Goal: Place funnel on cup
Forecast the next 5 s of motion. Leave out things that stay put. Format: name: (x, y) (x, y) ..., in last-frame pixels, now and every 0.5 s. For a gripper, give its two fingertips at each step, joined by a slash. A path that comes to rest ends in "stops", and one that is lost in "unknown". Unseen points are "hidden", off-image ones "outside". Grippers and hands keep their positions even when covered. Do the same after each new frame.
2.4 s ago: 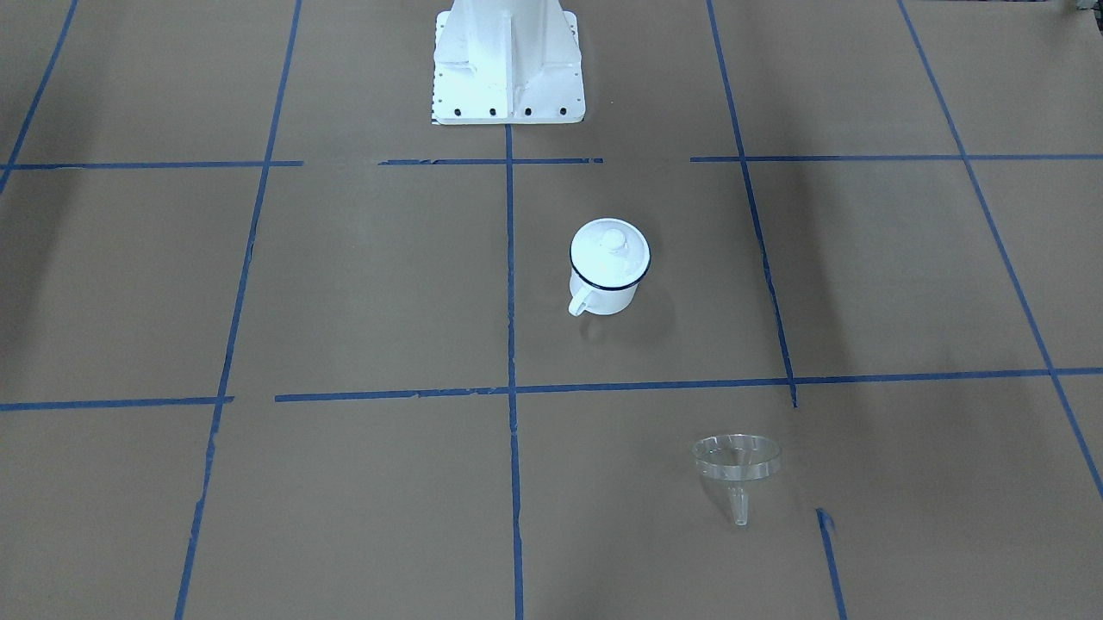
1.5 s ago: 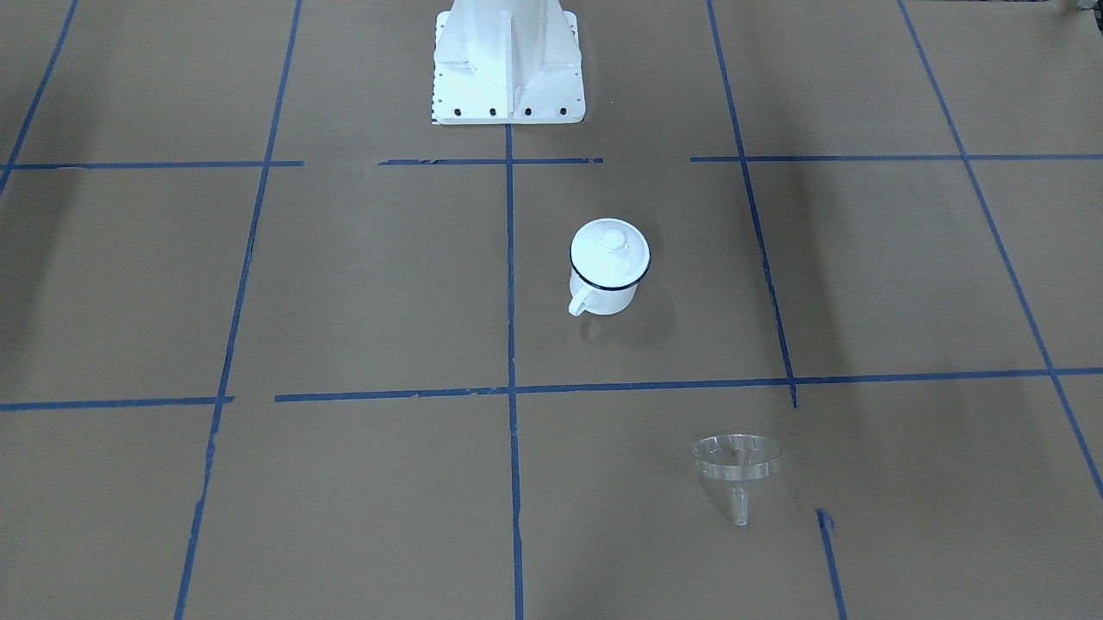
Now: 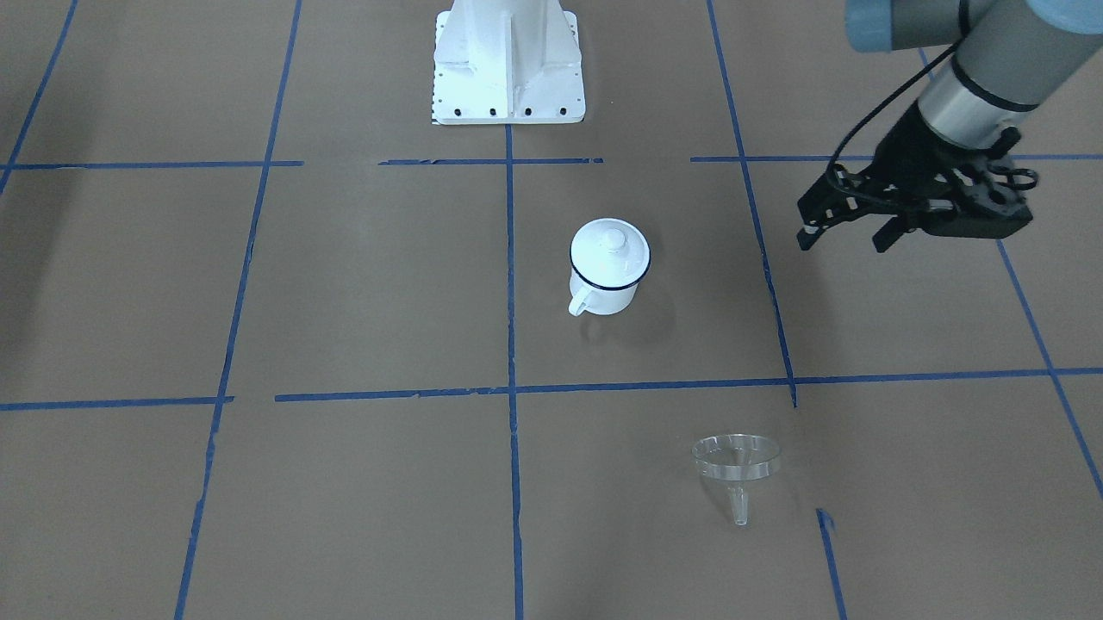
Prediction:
white round lid: (610, 250) (610, 250) (610, 250) (610, 250) (609, 252) (608, 253) (639, 242) (671, 231) (694, 234) (706, 251) (718, 269)
robot's left gripper: (871, 249)/(801, 246) (767, 236)/(699, 230) (683, 231)/(618, 234) (647, 242)/(589, 248) (632, 242)/(589, 246) (624, 243)/(598, 246) (626, 236)/(602, 238) (662, 214)/(637, 217) (734, 214)/(709, 215) (726, 249)/(704, 251) (742, 266)/(721, 268)

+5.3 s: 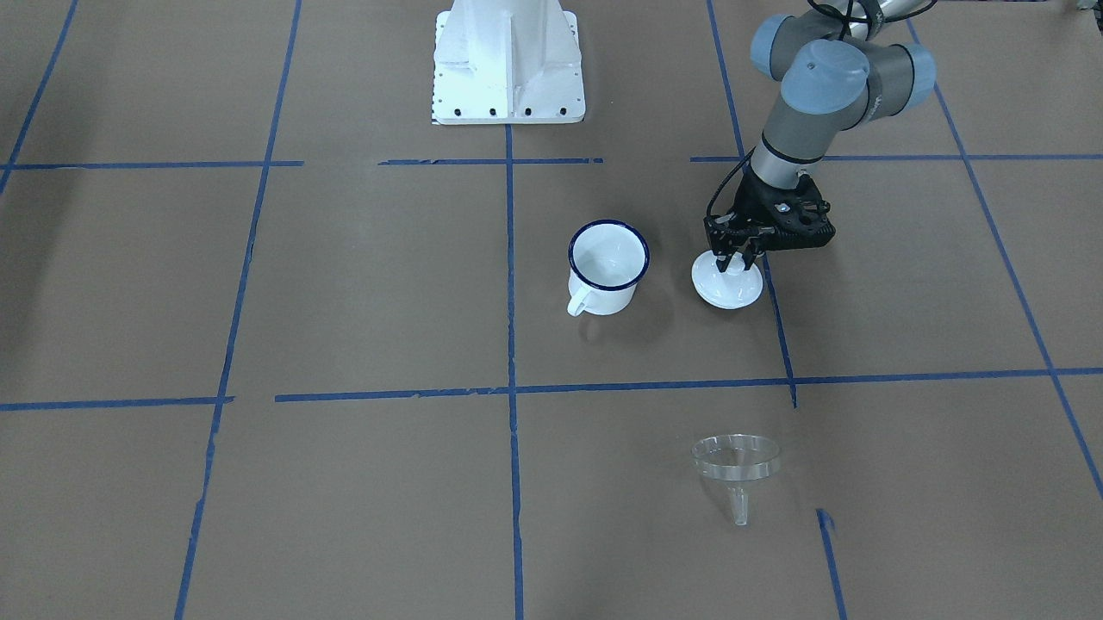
clear funnel: (738, 467) (738, 467) (738, 467) (738, 467) (738, 467) (737, 464) (737, 459) (736, 454) (739, 408) (745, 318) (751, 228)
robot's left gripper: (744, 268)/(719, 270) (760, 264)/(705, 269) (744, 294)/(693, 315) (714, 346)/(682, 384) (727, 409)/(710, 451) (745, 440)/(732, 480) (741, 453)/(728, 489) (726, 476)/(724, 481) (734, 438)/(734, 440) (746, 312)/(744, 313) (700, 238)/(697, 239)

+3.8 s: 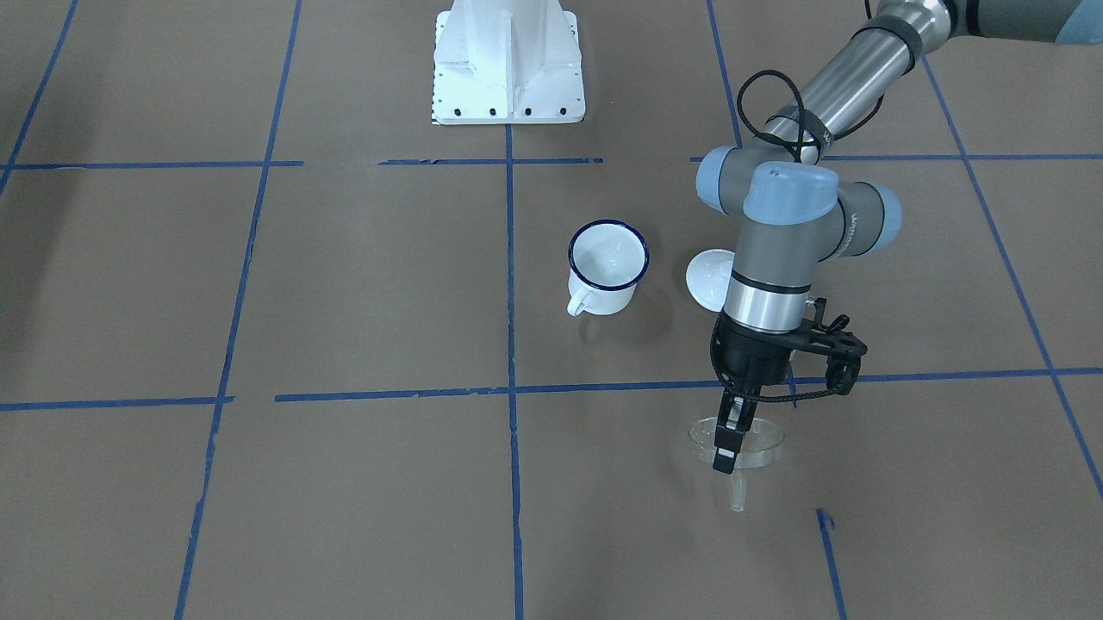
clear funnel: (736, 451) (742, 361) (748, 271) (729, 227) (683, 231) (637, 234) (610, 241) stops
robot's left gripper: (724, 470)/(723, 472) (744, 375)/(742, 377) (737, 261)/(735, 263) (642, 229)/(639, 230) (586, 229)/(583, 230) (570, 237)/(567, 238) (586, 242)/(565, 247) (614, 229)/(551, 245) (667, 203)/(598, 210) (847, 262)/(774, 261) (1088, 271)/(1010, 264)

